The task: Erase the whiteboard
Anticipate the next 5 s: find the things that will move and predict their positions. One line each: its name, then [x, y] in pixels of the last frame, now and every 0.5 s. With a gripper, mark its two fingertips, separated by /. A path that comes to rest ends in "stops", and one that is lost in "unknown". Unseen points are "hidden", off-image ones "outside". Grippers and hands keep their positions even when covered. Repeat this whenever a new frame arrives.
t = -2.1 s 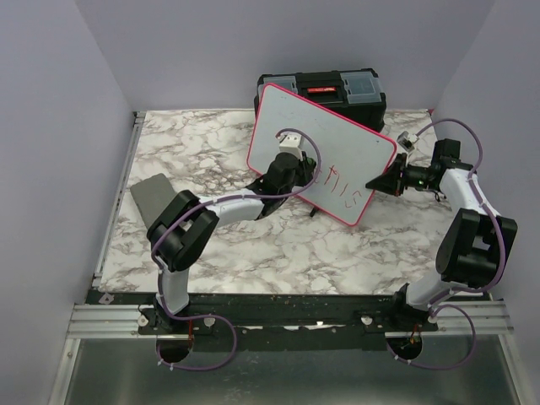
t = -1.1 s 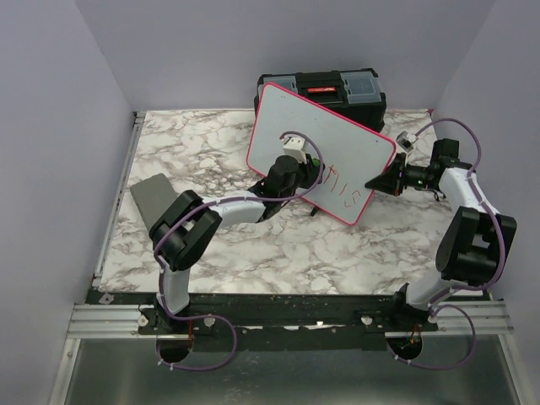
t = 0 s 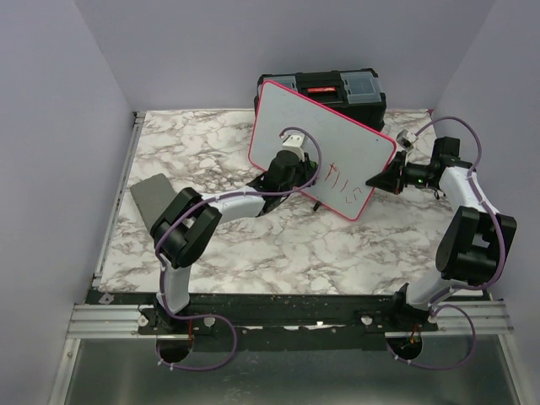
green and black eraser: [310, 167] [311, 159] [314, 154] [319, 166] [313, 178] [311, 164] [312, 164] [313, 165] [314, 169] [315, 172] [320, 164]
robot's left gripper: [311, 168]/[313, 169] [312, 165]/[314, 165] [315, 152]/[317, 152] [323, 174]/[325, 175] [312, 180]/[314, 180] [312, 160]/[314, 160] [315, 163]/[317, 163] [317, 181]/[319, 181] [315, 186]/[317, 186] [317, 167]/[319, 167] [321, 158]/[323, 159]

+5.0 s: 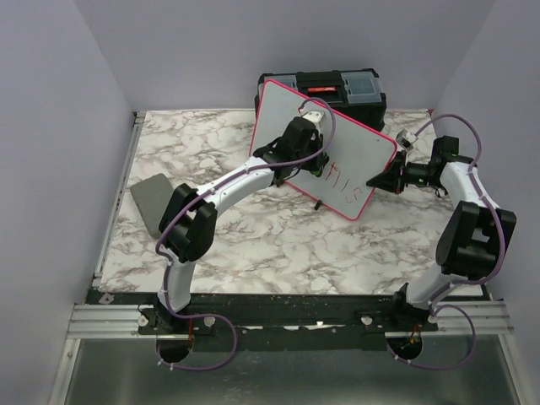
red-framed whiteboard: [319, 149] [316, 158] [314, 162] [314, 162] [315, 157] [315, 157] [316, 153] stops
green and black eraser: [319, 165] [330, 145] [330, 156] [328, 181] [326, 166] [327, 181] [329, 177] [331, 172] stops
robot's left gripper: [320, 159]/[322, 159] [335, 134]/[337, 135] [329, 157]/[332, 158] [327, 182]/[329, 183] [325, 162]/[327, 163] [327, 179]/[329, 180] [325, 177]/[327, 177] [329, 169]/[331, 170] stops

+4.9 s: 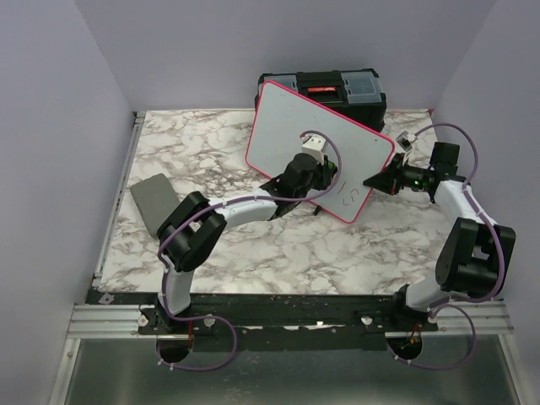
green and black eraser: [330, 169] [327, 185] [322, 175] [311, 183] [321, 182] [316, 175] [324, 170] [330, 168] [326, 181] [331, 164] [330, 166]
robot's left gripper: [328, 169]/[330, 170] [328, 185]/[329, 185] [321, 175]/[323, 176] [312, 184]/[314, 185] [319, 182]/[321, 183] [318, 175]/[320, 176] [323, 171]/[326, 171] [332, 164]/[334, 164] [326, 182]/[328, 182] [334, 163]/[336, 163] [330, 168]/[332, 168]

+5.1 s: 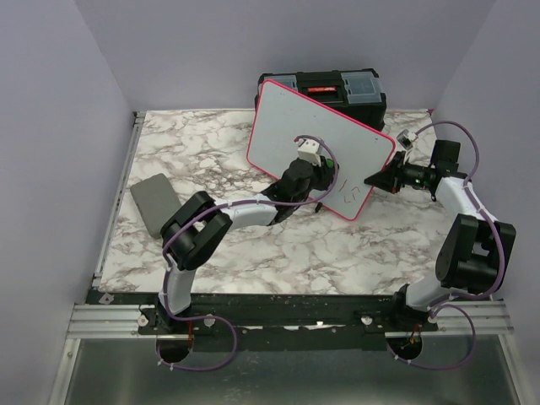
green and black eraser: [330, 167] [333, 171] [332, 178] [334, 167] [335, 172] [334, 179] [334, 174] [334, 179] [334, 196] [327, 182] [329, 179]
robot's left gripper: [331, 168]/[333, 168] [333, 172]/[335, 173] [331, 181]/[333, 181] [335, 166]/[337, 167] [336, 171]/[338, 171] [334, 180]/[336, 181] [333, 165]/[334, 165] [338, 167]/[340, 167] [335, 196]/[337, 196] [327, 177]/[329, 177] [330, 176]/[332, 177]

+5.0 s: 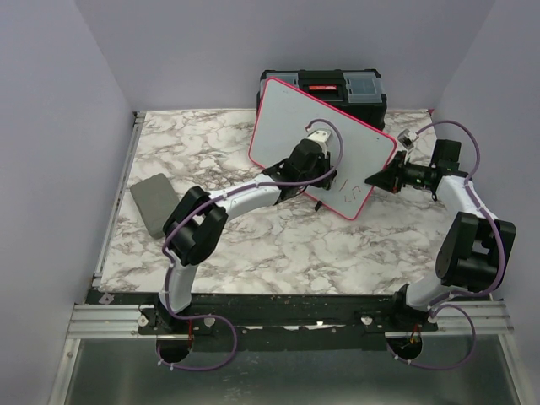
green and black eraser: [328, 178] [335, 195] [326, 183] [324, 160] [336, 164] [344, 192] [342, 197] [345, 194] [347, 191] [337, 206] [328, 196]
robot's left gripper: [330, 176]/[332, 176] [336, 193]/[338, 194] [325, 178]/[327, 178] [324, 154]/[326, 155] [344, 160]/[346, 160] [345, 190]/[347, 191] [339, 188]/[340, 189] [344, 156]/[346, 157] [348, 186]/[350, 186] [337, 204]/[338, 204] [329, 190]/[330, 191]

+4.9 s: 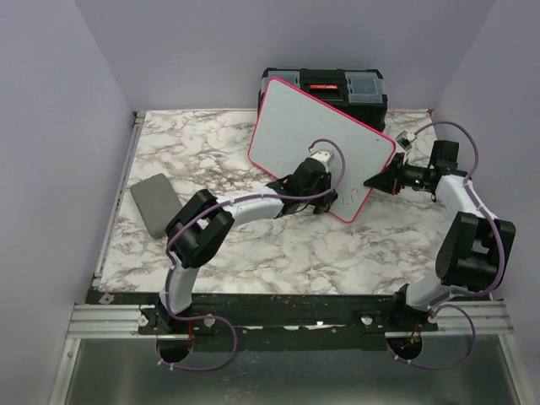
green and black eraser: [328, 200] [330, 170] [338, 173] [348, 175] [353, 143] [362, 142] [375, 169] [339, 154] [345, 181] [346, 200] [341, 208]
robot's left gripper: [329, 195]/[331, 196] [329, 166]/[331, 167] [337, 169]/[339, 170] [350, 174]/[352, 175] [364, 123]/[366, 123] [352, 133]/[354, 134] [375, 164]/[377, 165] [340, 153]/[342, 153] [339, 169]/[341, 170] [347, 199]/[349, 200] [339, 207]/[341, 208]

